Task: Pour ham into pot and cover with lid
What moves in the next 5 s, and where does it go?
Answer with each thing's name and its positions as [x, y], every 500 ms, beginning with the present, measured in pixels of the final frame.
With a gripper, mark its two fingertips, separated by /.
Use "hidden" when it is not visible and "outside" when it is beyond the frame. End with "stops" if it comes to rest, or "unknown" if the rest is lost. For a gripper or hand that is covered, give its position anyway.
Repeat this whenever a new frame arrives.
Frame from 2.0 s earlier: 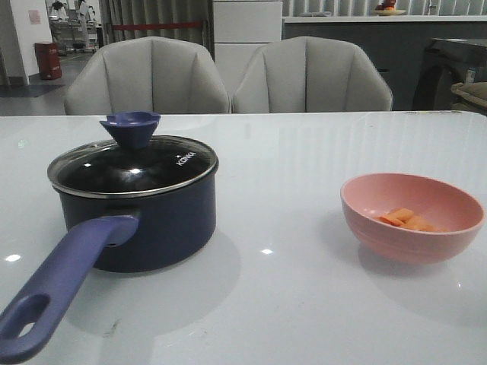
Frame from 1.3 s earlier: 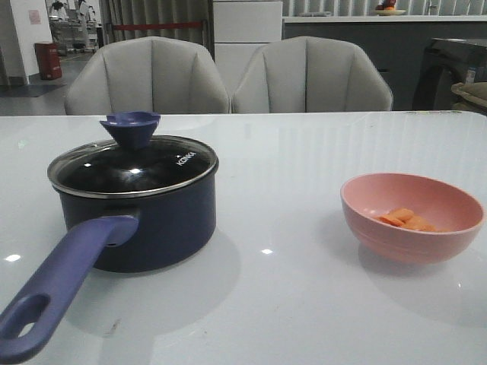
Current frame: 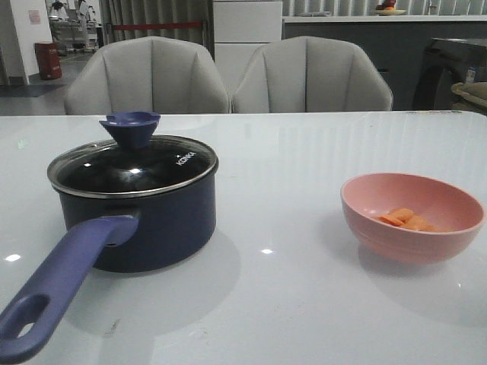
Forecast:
left gripper: outside outside outside outside outside outside outside [78, 81]/[156, 72] [91, 109]/[173, 107] [100, 129]/[177, 129] [107, 140]/[175, 140]

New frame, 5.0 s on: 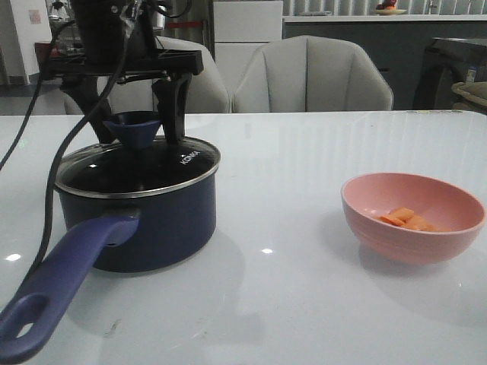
glass lid with blue knob: [137, 161] [138, 161] [138, 159] [92, 143] [46, 127] [14, 137] [8, 194] [6, 218] [6, 230] stops
left gripper: [108, 141]/[174, 141] [113, 140]/[174, 139] [114, 137]/[174, 136] [71, 120]/[128, 119] [28, 104]/[81, 102] [0, 93]/[50, 90] outside outside outside outside outside

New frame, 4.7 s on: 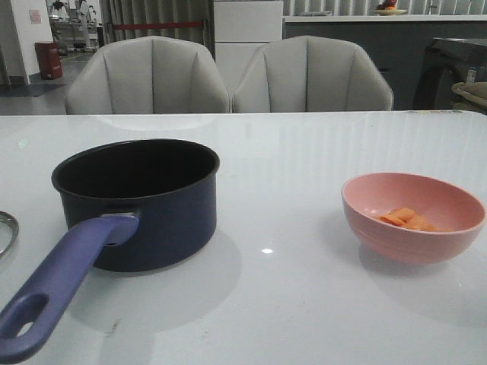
pink bowl: [412, 217] [412, 217] [412, 217] [412, 217] [412, 217] [412, 217] [412, 217] [412, 217] [412, 217] [412, 211] [407, 184]
orange ham slices: [409, 222] [409, 222] [409, 222] [409, 222] [409, 222] [409, 222] [409, 222] [409, 222] [409, 222] [408, 217] [402, 192]
right gripper: outside outside outside outside outside outside outside outside [452, 201]/[485, 216] [448, 219]/[474, 227] [442, 196]/[460, 202]

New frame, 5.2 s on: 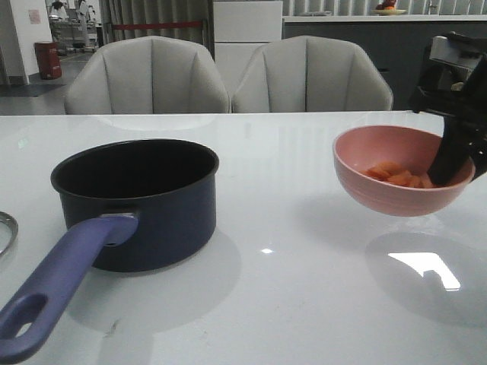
pink bowl: [403, 170] [286, 115] [198, 80] [165, 61] [135, 45] [123, 42] [112, 39] [122, 38] [152, 32] [190, 25] [291, 73]
orange ham slices: [398, 177] [280, 128] [194, 108] [166, 97] [141, 90] [135, 98] [128, 106] [124, 133] hidden hidden hidden
right gripper: [438, 182]/[455, 188] [323, 120]/[341, 126] [239, 80]/[257, 88] [192, 54]/[209, 66] [150, 34]/[167, 49] [139, 49]/[155, 63] [127, 65]/[143, 77] [130, 73]/[146, 83] [158, 59]/[174, 68] [231, 22]/[248, 31] [323, 76]/[342, 86]

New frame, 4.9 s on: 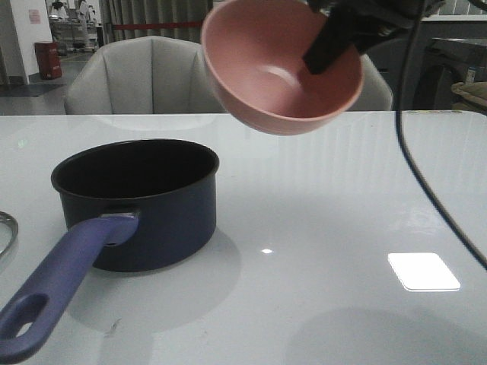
pink bowl: [282, 65] [341, 120] [400, 175] [431, 222] stops
right gripper: [313, 68]/[333, 78] [375, 123]/[393, 131] [436, 178]/[453, 185] [461, 226]/[485, 232] [436, 151]/[474, 151] [422, 107]/[467, 103] outside outside outside outside outside

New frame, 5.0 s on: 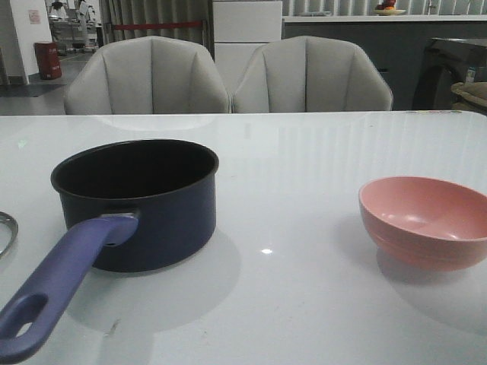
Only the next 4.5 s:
glass lid with blue knob: [6, 233] [6, 233] [6, 233] [6, 233] [6, 233] [6, 233] [6, 233] [6, 233] [7, 215] [7, 158]

